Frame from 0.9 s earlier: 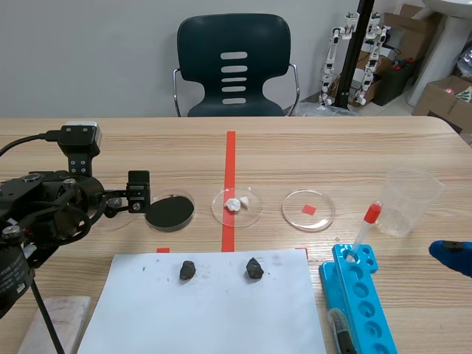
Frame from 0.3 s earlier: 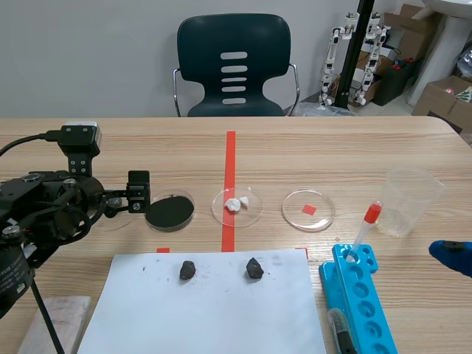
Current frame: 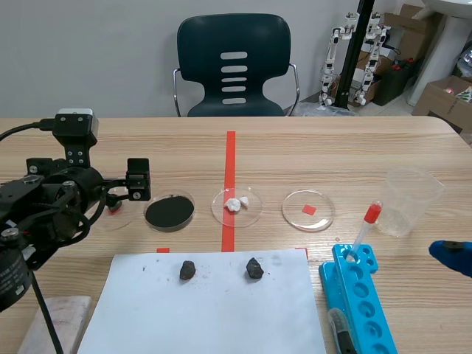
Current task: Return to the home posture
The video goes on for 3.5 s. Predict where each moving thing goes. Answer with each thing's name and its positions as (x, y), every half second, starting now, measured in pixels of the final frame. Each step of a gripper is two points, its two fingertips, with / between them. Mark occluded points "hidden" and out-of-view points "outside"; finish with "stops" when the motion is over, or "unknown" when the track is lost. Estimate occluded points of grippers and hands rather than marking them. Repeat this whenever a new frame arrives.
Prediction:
robot's left gripper: (79, 169)/(135, 167) (89, 157)/(150, 170) (102, 176)/(175, 238) (102, 234)/(172, 310) stops

